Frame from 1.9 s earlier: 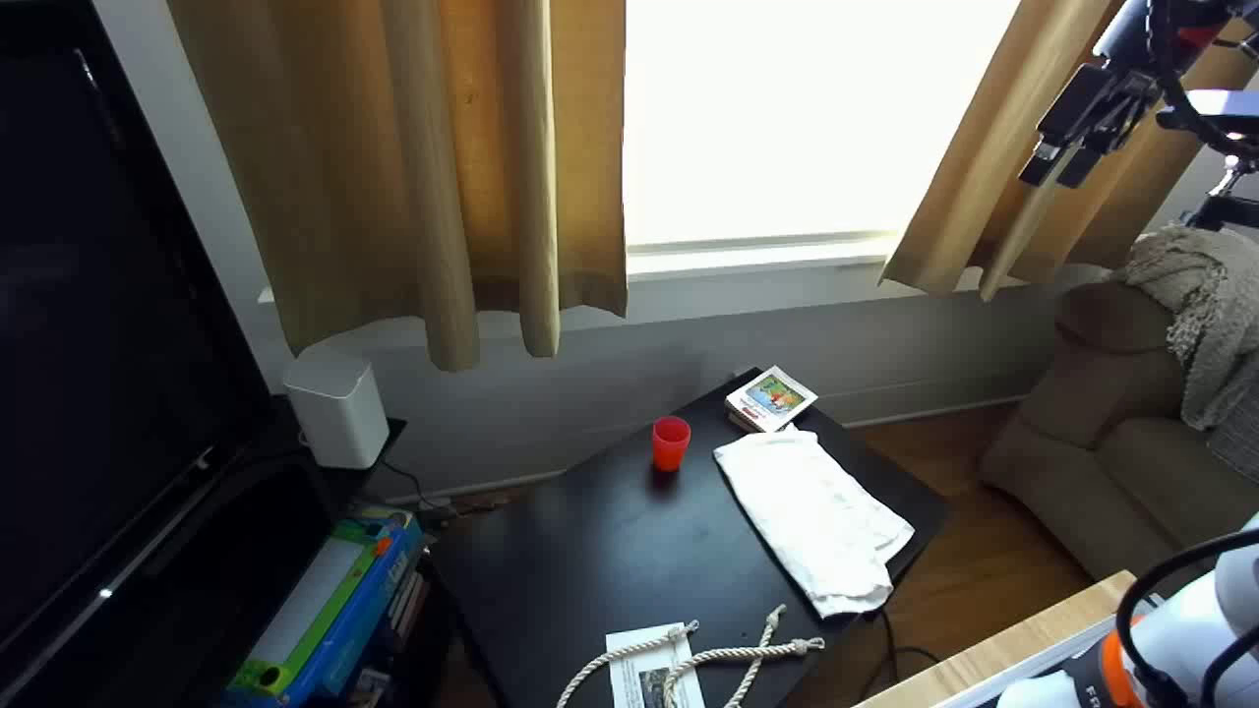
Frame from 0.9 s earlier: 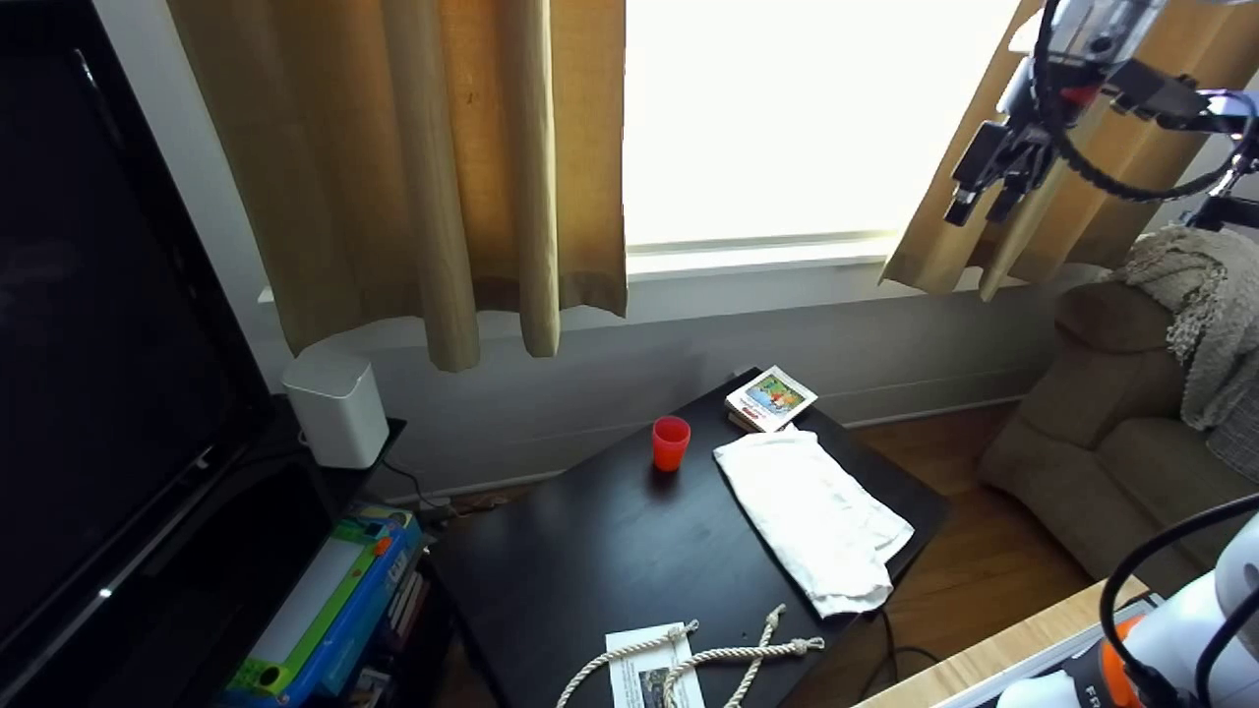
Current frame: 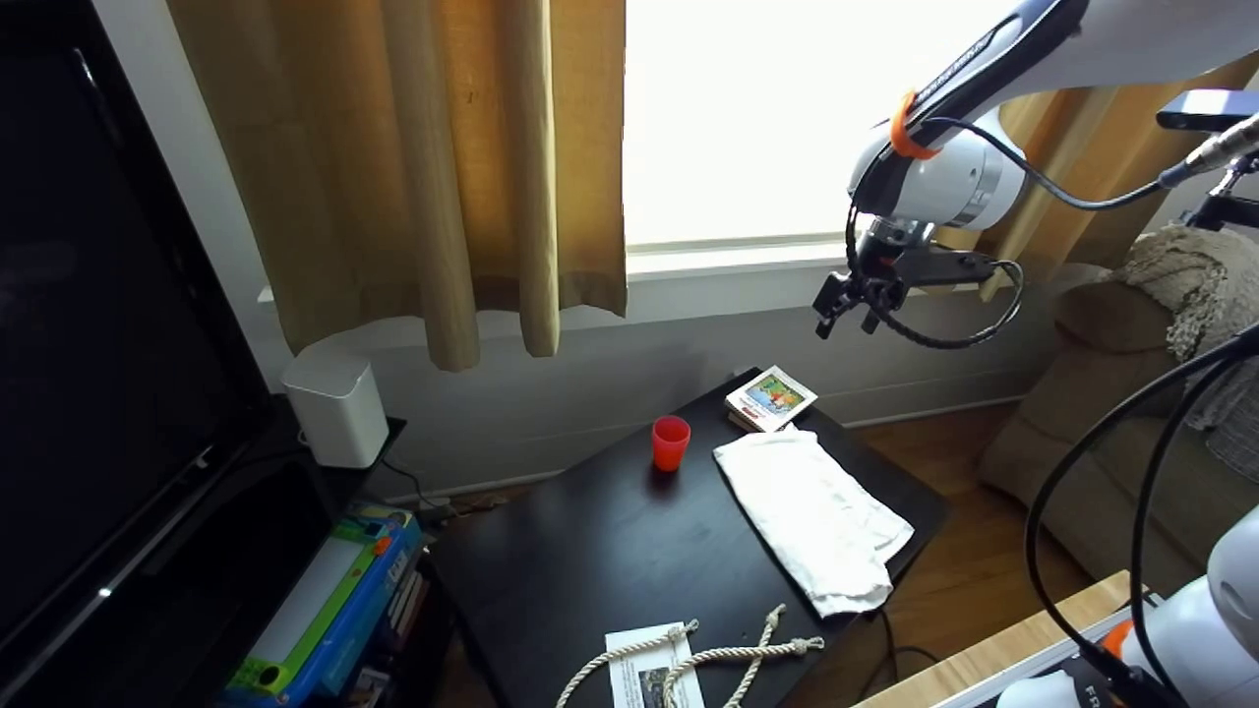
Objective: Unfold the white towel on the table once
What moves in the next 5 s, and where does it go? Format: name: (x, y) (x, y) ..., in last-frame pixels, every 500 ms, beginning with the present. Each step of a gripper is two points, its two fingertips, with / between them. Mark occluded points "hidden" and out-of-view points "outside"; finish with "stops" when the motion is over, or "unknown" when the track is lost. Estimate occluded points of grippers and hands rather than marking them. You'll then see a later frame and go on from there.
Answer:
gripper: (865, 332)/(824, 338) (876, 337)/(833, 344) (855, 385)/(818, 393) (830, 411)/(801, 420) (831, 410)/(802, 419) (828, 428)/(802, 437) (817, 430)/(794, 441) (814, 433)/(793, 444) (807, 438)/(796, 444) (804, 436)/(804, 436) (797, 428)/(797, 429)

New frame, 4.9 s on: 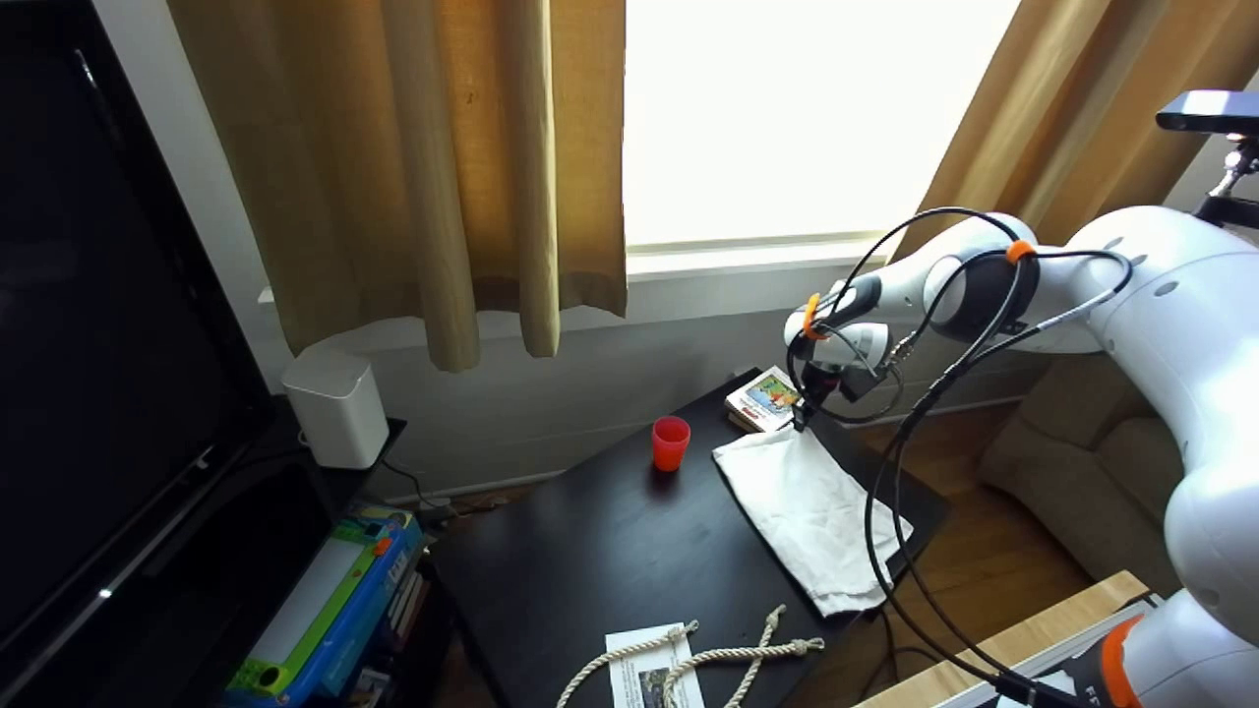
white towel: (814, 517) (814, 517) (813, 517) (811, 517) (809, 517) (805, 516) (801, 515) (791, 519) (780, 523) (772, 525) (765, 527)
gripper: (801, 429)/(800, 429) (789, 426)/(789, 426) (777, 426)/(777, 426) (746, 440)/(745, 440) (723, 452)/(722, 452) (722, 450)/(721, 451) (686, 462)/(686, 463) (663, 478)/(662, 478) (644, 471)/(643, 470) (635, 469)/(634, 468) (639, 466)/(623, 461)

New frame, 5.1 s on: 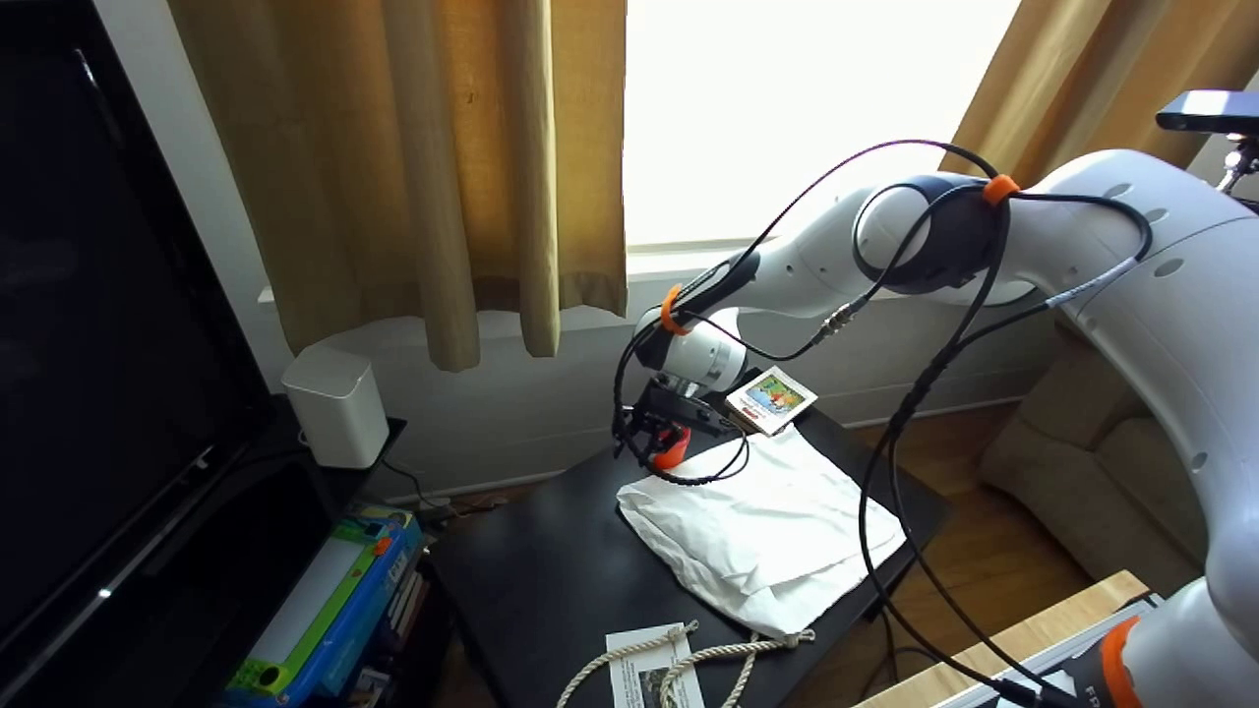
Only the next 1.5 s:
gripper: (641, 464)/(618, 457) (662, 445)/(621, 442) (702, 406)/(665, 418) (751, 365)/(721, 389)

